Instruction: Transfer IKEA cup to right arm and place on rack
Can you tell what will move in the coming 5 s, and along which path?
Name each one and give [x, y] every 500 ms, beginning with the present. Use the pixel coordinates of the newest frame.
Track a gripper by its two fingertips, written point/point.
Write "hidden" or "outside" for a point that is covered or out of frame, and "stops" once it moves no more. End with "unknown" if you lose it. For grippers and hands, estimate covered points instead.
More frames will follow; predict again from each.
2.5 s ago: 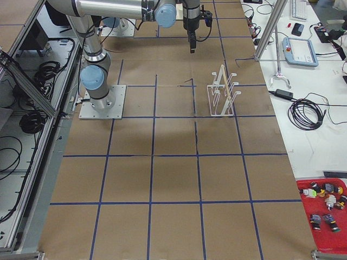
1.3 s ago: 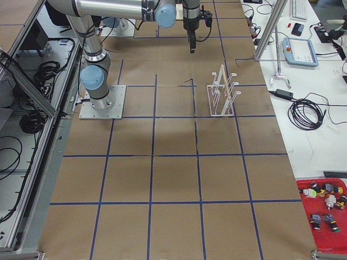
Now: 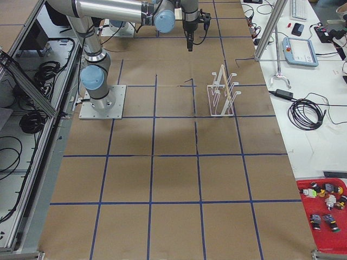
white cup: hidden hidden hidden [183, 11] [183, 11] [183, 11] [183, 8] [185, 3] hidden hidden hidden
robot's left gripper: outside outside outside [185, 4]/[184, 10] [183, 9]/[182, 15] [183, 9]/[182, 15] [184, 11]/[184, 12] outside outside outside outside
robot's right gripper: [193, 39]/[191, 51] [199, 34]/[193, 47] [198, 32]/[189, 45] [198, 22]/[193, 37] [198, 19]/[194, 35] [199, 20]/[194, 36] [198, 20]/[194, 35] [198, 20]/[193, 35] [198, 20]/[193, 35] [198, 20]/[194, 36] [201, 20]/[196, 36]

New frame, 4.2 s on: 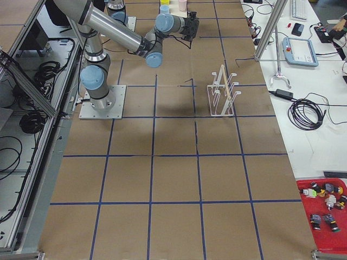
robot's left gripper: outside outside [213, 0]/[213, 0] [208, 11]/[208, 11] [201, 19]/[201, 19] [199, 21]/[198, 22] stops
robot's right gripper: [198, 20]/[194, 35] [199, 20]/[194, 36] [202, 21]/[197, 36] [203, 23]/[198, 38] [203, 23]/[198, 39] [204, 24]/[197, 38] [202, 25]/[193, 38] [200, 24]/[191, 36] [203, 20]/[194, 32] [206, 19]/[198, 31] [209, 20]/[200, 32]

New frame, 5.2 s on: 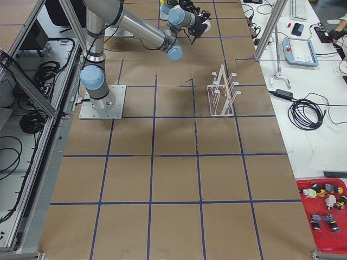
white cup: [204, 23] [205, 23] [205, 23] [205, 23] [206, 24] [210, 26] [219, 34] [228, 42] [236, 50] [242, 56] [242, 62]
robot's left gripper: [199, 22]/[198, 22] [199, 22]/[198, 22] [199, 22]/[198, 22] [200, 21]/[198, 22] [203, 19]/[194, 21] [206, 12]/[196, 15] [215, 9]/[208, 14] [216, 6]/[215, 11] [206, 3]/[208, 9] outside/[198, 3] outside
robot's right gripper: [210, 20]/[201, 32] [210, 20]/[202, 31] [210, 21]/[203, 30] [210, 21]/[204, 30] [210, 21]/[204, 30] [214, 22]/[207, 31] [223, 28]/[218, 39] [231, 36]/[230, 47] [241, 45]/[241, 56] [248, 51]/[250, 60] [245, 60]/[247, 69]

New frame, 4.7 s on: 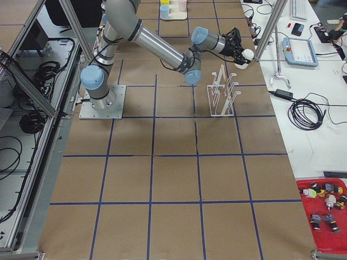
white cup: [245, 58] [241, 63] [237, 68] [235, 73] [234, 78] [233, 81] stops
light blue cup: [164, 12] [164, 12] [164, 12] [164, 12] [164, 12] [164, 12] [164, 12] [165, 11] [169, 5] hidden hidden
robot's left gripper: outside/[193, 1] outside outside outside outside/[167, 6] [165, 5]/[165, 12] [165, 9]/[165, 14] [165, 12]/[165, 13] [168, 7]/[168, 8] outside outside
robot's right gripper: [248, 54]/[250, 62] [243, 62]/[245, 70] [239, 66]/[241, 75] [238, 65]/[240, 76] [238, 63]/[240, 74] [242, 58]/[244, 70] [243, 39]/[247, 51] [235, 25]/[235, 40] [227, 23]/[222, 39] [218, 26]/[212, 41] [216, 24]/[211, 39]

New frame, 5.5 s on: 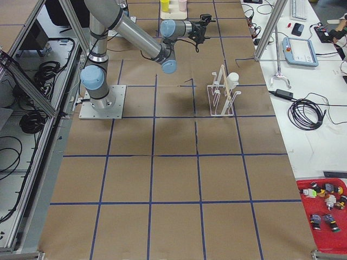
robot's left gripper: outside outside [210, 2]/[210, 2] [202, 11]/[202, 11] [198, 15]/[198, 15] stops
robot's right gripper: [215, 22]/[210, 37] [215, 22]/[210, 37] [215, 23]/[210, 38] [214, 22]/[209, 37] [213, 21]/[207, 34] [213, 22]/[206, 35] [209, 21]/[202, 33] [209, 17]/[202, 29] [209, 16]/[202, 28] [210, 14]/[203, 26] [211, 12]/[204, 24]

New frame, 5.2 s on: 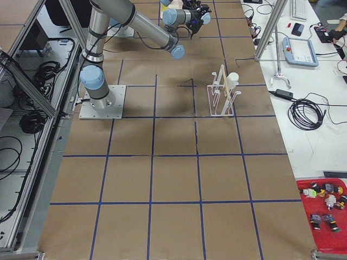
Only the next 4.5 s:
light blue cup: [204, 17] [204, 17] [204, 17] [204, 17] [206, 18] [212, 23] [218, 27] [225, 39] [234, 52] [242, 66]
robot's left gripper: [198, 15]/[198, 15] [198, 15]/[198, 15] [200, 14]/[196, 14] [203, 11]/[193, 13] [206, 4]/[195, 7] outside/[209, 0] outside/[220, 0] outside/[213, 5] outside outside
robot's right gripper: [211, 13]/[204, 23] [211, 13]/[205, 23] [211, 14]/[205, 22] [210, 14]/[205, 22] [210, 14]/[205, 22] [213, 15]/[207, 24] [223, 23]/[220, 34] [230, 29]/[230, 41] [238, 37]/[241, 47] [244, 56]/[249, 65]

